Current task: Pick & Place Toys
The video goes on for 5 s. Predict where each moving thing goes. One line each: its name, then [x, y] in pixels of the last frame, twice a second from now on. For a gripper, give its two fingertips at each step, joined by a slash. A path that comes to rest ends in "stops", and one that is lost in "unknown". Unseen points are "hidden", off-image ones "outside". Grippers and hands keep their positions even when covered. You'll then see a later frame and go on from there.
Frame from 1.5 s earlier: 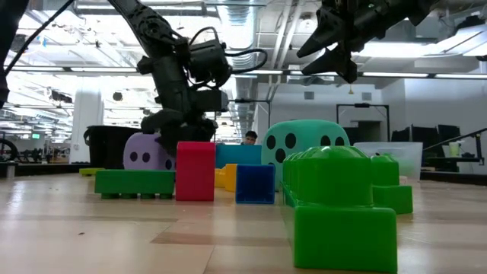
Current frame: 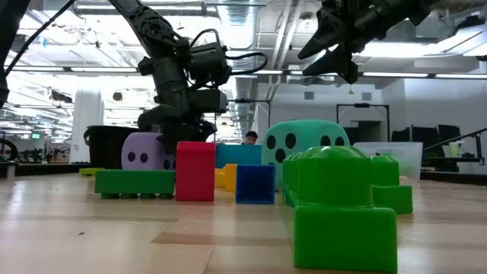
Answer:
blue toy brick: hidden hidden hidden [234, 42] [209, 87] [205, 111] [206, 123] [201, 124] [201, 124] [201, 125] hidden
robot's left gripper: [197, 176]/[190, 176] [207, 138]/[200, 137] [232, 56]/[233, 50] [229, 48]/[233, 43] [201, 90]/[207, 88] [203, 118]/[209, 117] [202, 123]/[208, 121] [198, 124]/[204, 122] stops
robot's right gripper: [298, 59]/[302, 74] [303, 40]/[305, 56] [314, 10]/[316, 26] [312, 13]/[314, 27] [311, 14]/[314, 28] [311, 16]/[313, 30] [311, 19]/[314, 33] stops

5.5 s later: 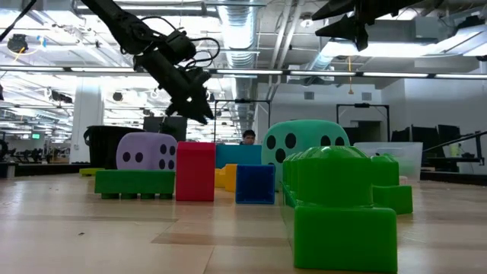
lime green toy brick: hidden hidden hidden hidden hidden hidden hidden hidden hidden [224, 99] [213, 63]
robot's left gripper: [208, 123]/[214, 118] [232, 95]/[230, 78] [241, 93]/[232, 80] [232, 106]/[217, 100] [230, 149]/[216, 147] [242, 153]/[228, 156] [244, 172]/[229, 178] [244, 170]/[236, 173] [241, 161]/[237, 162] [244, 80]/[243, 80] [220, 52]/[222, 51]
robot's right gripper: [311, 20]/[315, 34] [313, 25]/[316, 39] [314, 27]/[317, 41] [314, 27]/[317, 41] stops

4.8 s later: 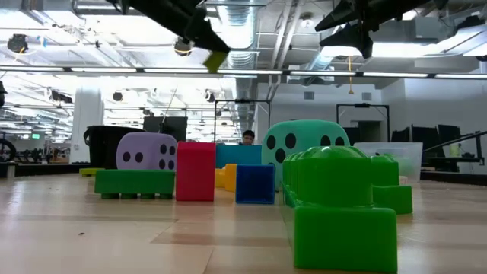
lime green toy brick: [215, 60] [209, 68] [205, 84] [207, 113] [208, 136] hidden hidden hidden hidden hidden hidden
robot's left gripper: [227, 52]/[229, 52] [216, 58]/[218, 59] [217, 81]/[219, 81] [219, 127]/[222, 127] [217, 130]/[220, 130] [217, 130]/[221, 130] [208, 125]/[212, 125] [185, 82]/[189, 79] [124, 98]/[144, 89] [82, 133]/[113, 130] [74, 163]/[109, 159]
robot's right gripper: [315, 31]/[319, 44] [315, 32]/[319, 45] [315, 32]/[319, 45] [315, 32]/[319, 45] [315, 32]/[319, 45] [315, 32]/[319, 46] [315, 32]/[319, 46] [315, 42]/[319, 55] [306, 55]/[311, 67] [299, 60]/[302, 71] [299, 58]/[301, 70]

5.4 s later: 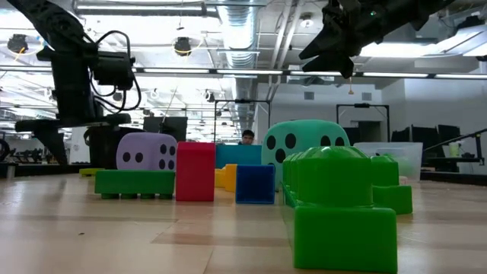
lime green toy brick: [92, 172] [92, 172] [92, 172] [92, 172] [92, 172] [93, 172] [116, 150] [139, 127] [162, 104] [170, 93] [181, 96]
robot's left gripper: [69, 168]/[104, 164] [74, 168]/[108, 165] [76, 175]/[107, 173] [84, 174]/[101, 173] [85, 174]/[100, 173] [88, 174]/[102, 173] [107, 158]/[120, 154] [133, 134]/[143, 128] [162, 108]/[169, 99] [169, 97]/[174, 88] [180, 100]/[185, 90]

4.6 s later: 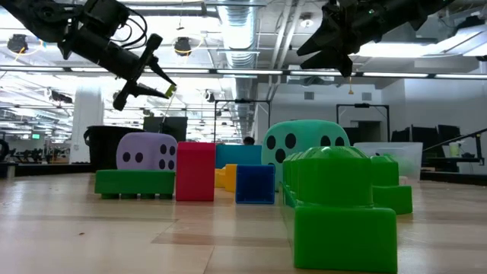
lime green toy brick: [170, 91] [183, 97] [192, 109] [190, 123] [183, 134] [183, 134] [183, 134] [186, 137] hidden hidden hidden
robot's left gripper: [170, 96]/[176, 87] [183, 102]/[188, 92] [192, 114]/[198, 105] [189, 129]/[195, 121] [181, 139]/[189, 131] [181, 139]/[189, 131] [181, 139]/[190, 130] [182, 140]/[191, 131] [182, 140]/[191, 130] [210, 113]/[215, 98] [225, 80]/[224, 61]

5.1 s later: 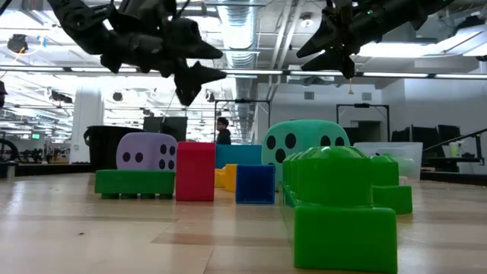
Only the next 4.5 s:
yellow toy brick: [218, 178] [218, 178] [218, 178] [218, 178] [218, 178] [218, 178] [219, 178] [221, 175] [230, 147] [238, 109]
robot's left gripper: [225, 75]/[222, 57] [212, 108]/[203, 104] [216, 137]/[204, 136] [221, 164]/[208, 165] [221, 167]/[205, 169] [220, 182]/[205, 184] [219, 182]/[210, 182] [219, 181]/[214, 182] [230, 150]/[227, 149] [216, 109]/[217, 107]

